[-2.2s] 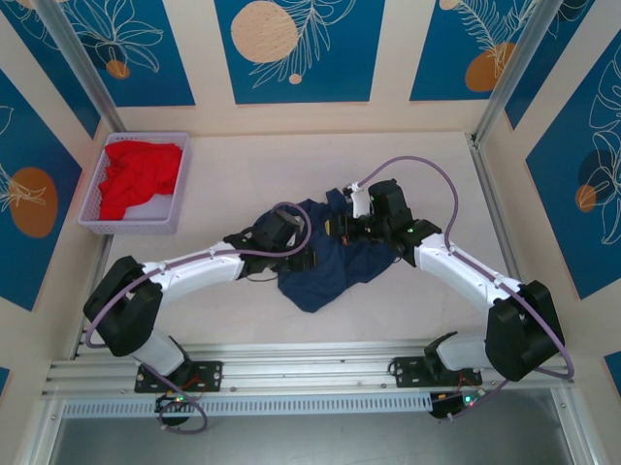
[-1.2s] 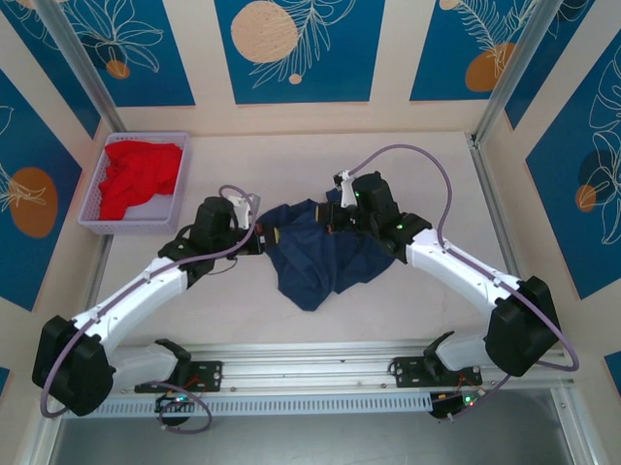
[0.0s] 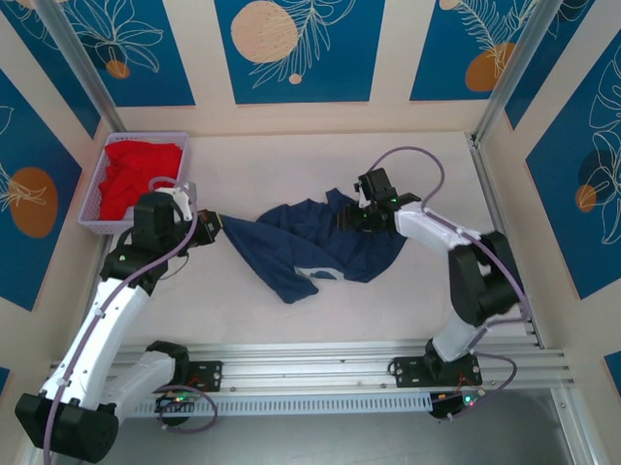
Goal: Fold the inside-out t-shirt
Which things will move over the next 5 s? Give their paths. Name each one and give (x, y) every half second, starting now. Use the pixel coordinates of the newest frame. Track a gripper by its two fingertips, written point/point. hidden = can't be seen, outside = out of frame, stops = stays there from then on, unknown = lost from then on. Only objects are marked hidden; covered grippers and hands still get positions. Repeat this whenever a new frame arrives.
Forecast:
navy t-shirt: (316, 243) (312, 239) (290, 193) (276, 238) (277, 239) (277, 240) (278, 241) (273, 216) (265, 195) (263, 193) (301, 205)
robot's left gripper: (217, 218)/(217, 218) (197, 191)/(197, 191) (152, 133)/(152, 133) (159, 194)/(159, 194) (168, 206)/(168, 206) (170, 205)/(170, 205) (170, 205)/(170, 205) (169, 201)/(169, 201) (111, 113)/(111, 113) (18, 73)/(18, 73) (163, 57)/(163, 57)
robot's right gripper: (345, 221)/(362, 221) (364, 201)/(365, 202) (397, 149)/(398, 149) (350, 248)/(362, 249) (342, 257)/(355, 258) (342, 268)/(355, 266) (343, 272)/(350, 271) (368, 217)/(368, 217) (429, 146)/(430, 146) (500, 137)/(501, 137) (450, 96)/(451, 96)

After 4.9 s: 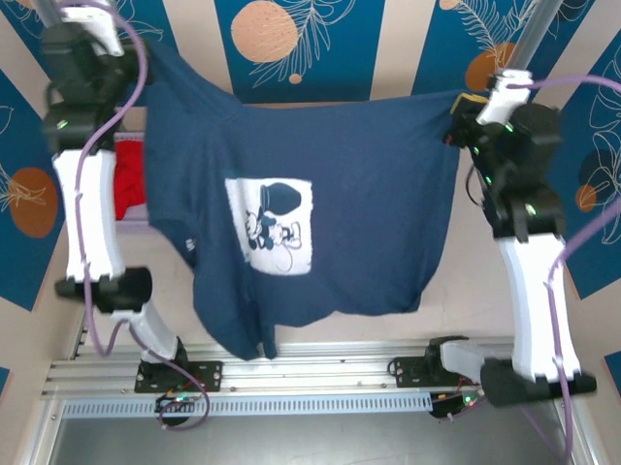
navy t-shirt: (295, 206) (307, 219) (307, 237) stops
robot's left gripper: (136, 42)/(136, 42) (205, 123)/(225, 118) (314, 212)/(333, 225) (369, 278)/(374, 296) (335, 269)/(335, 270) (329, 271)/(329, 271) (331, 273)/(331, 273) (329, 275)/(329, 275) (331, 277)/(331, 277) (331, 277)/(331, 277) (340, 276)/(340, 276)
robot's right gripper: (466, 97)/(467, 97) (410, 138)/(423, 140) (404, 251)/(422, 258) (413, 267)/(427, 276) (406, 255)/(407, 255) (374, 251)/(388, 254) (368, 285)/(385, 287) (403, 273)/(404, 274) (387, 281)/(399, 287) (387, 275)/(387, 276) (398, 241)/(398, 241)

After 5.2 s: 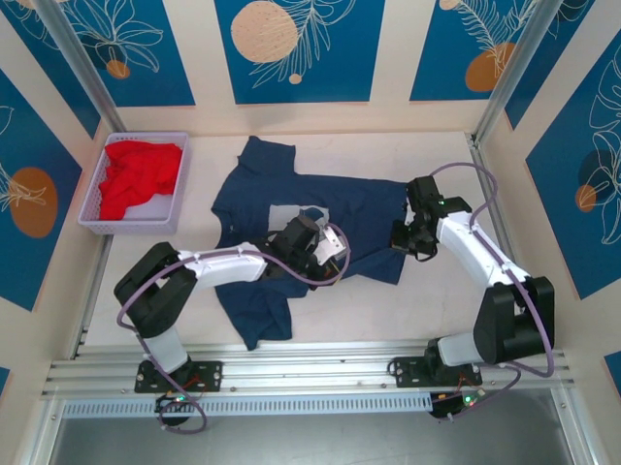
navy t-shirt: (303, 236) (303, 237) (303, 237) (303, 237) (303, 237) (303, 237) (304, 237) (304, 237) (304, 237) (304, 237) (300, 211)
robot's left gripper: (340, 276)/(340, 276) (339, 282)/(339, 282) (340, 282)/(340, 282) (340, 282)/(340, 282) (340, 282)/(340, 282) (344, 276)/(351, 286) (251, 305)/(271, 310) (238, 341)/(261, 344) (245, 338)/(264, 342) (248, 340)/(251, 340) (219, 239)/(219, 239)
robot's right gripper: (398, 248)/(399, 248) (389, 251)/(400, 255) (382, 264)/(393, 268) (382, 263)/(388, 265) (388, 260)/(389, 260) (401, 250)/(401, 250) (395, 246)/(396, 246) (390, 244)/(391, 244) (390, 244)/(391, 244) (390, 244)/(391, 244) (410, 203)/(411, 204)

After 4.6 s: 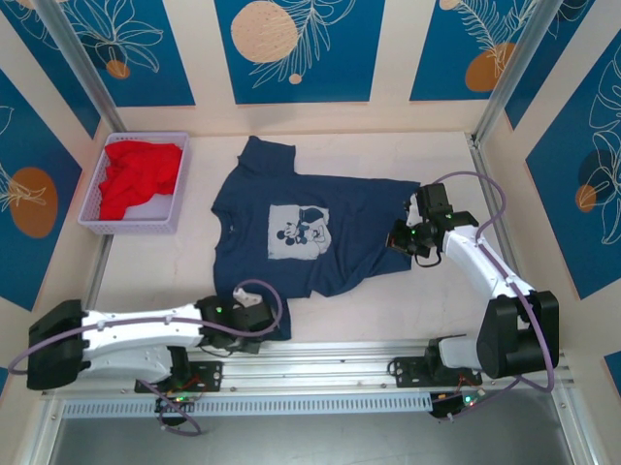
navy t-shirt: (304, 237) (299, 204) (264, 191) (286, 203) (303, 215) (301, 227) (299, 233) stops
robot's left gripper: (247, 337)/(247, 337) (207, 214)/(207, 214) (102, 123)/(102, 123) (92, 50)/(93, 50) (221, 81)/(233, 82) (238, 172)/(260, 168) (225, 234)/(249, 229) (237, 256)/(262, 255) (236, 266)/(261, 266) (227, 304)/(253, 304) (233, 348)/(253, 347)
robot's right gripper: (391, 244)/(391, 244) (414, 183)/(414, 183) (487, 145)/(488, 145) (520, 133)/(520, 133) (423, 108)/(431, 110) (380, 175)/(392, 178) (387, 235)/(400, 240) (417, 266)/(430, 276) (419, 266)/(430, 273) (425, 268)/(425, 269) (424, 265)/(424, 265)

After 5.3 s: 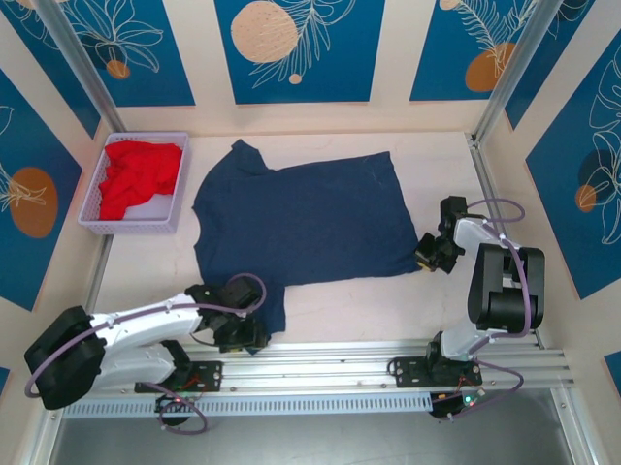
navy t-shirt: (299, 233) (299, 233) (299, 227) (298, 211) (296, 207) (295, 204) (296, 201) (296, 201) (308, 208) (317, 219) (319, 221)
robot's left gripper: (242, 348)/(259, 346) (249, 346)/(249, 346) (237, 308)/(237, 308) (226, 244)/(226, 244) (221, 207)/(221, 207) (224, 193)/(224, 193) (210, 192)/(225, 185) (225, 240)/(242, 233) (220, 248)/(238, 243) (220, 254)/(240, 250) (211, 257)/(227, 248)
robot's right gripper: (423, 264)/(423, 264) (423, 262)/(423, 262) (422, 256)/(423, 257) (423, 220)/(423, 221) (414, 206)/(415, 207) (411, 194)/(412, 195) (402, 179)/(412, 184) (389, 206)/(397, 211) (405, 220)/(412, 223) (405, 225)/(416, 229) (271, 239)/(281, 230)

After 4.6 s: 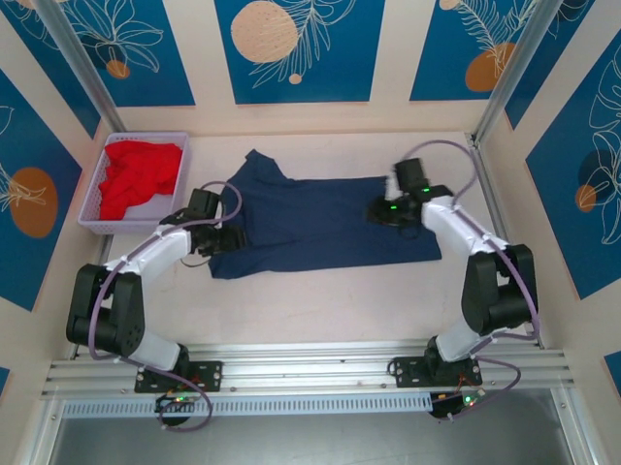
navy t-shirt: (318, 221) (319, 221) (319, 221) (319, 221) (319, 221) (317, 222) (314, 223) (313, 226) (313, 235) (313, 244) (312, 247)
robot's left gripper: (220, 247)/(239, 242) (218, 258)/(231, 250) (229, 269)/(236, 263) (229, 268)/(237, 263) (229, 269)/(237, 263) (229, 269)/(237, 262) (227, 256)/(241, 249) (232, 270)/(247, 265) (230, 218)/(246, 211) (245, 169)/(259, 163) (255, 173)/(265, 168)
robot's right gripper: (373, 216)/(386, 218) (261, 241)/(270, 231) (248, 245)/(255, 235) (256, 240)/(258, 238) (275, 213)/(275, 213) (308, 197)/(315, 197) (383, 228)/(391, 230) (402, 258)/(408, 261) (395, 233)/(405, 237) (388, 210)/(399, 214) (388, 210)/(398, 214)

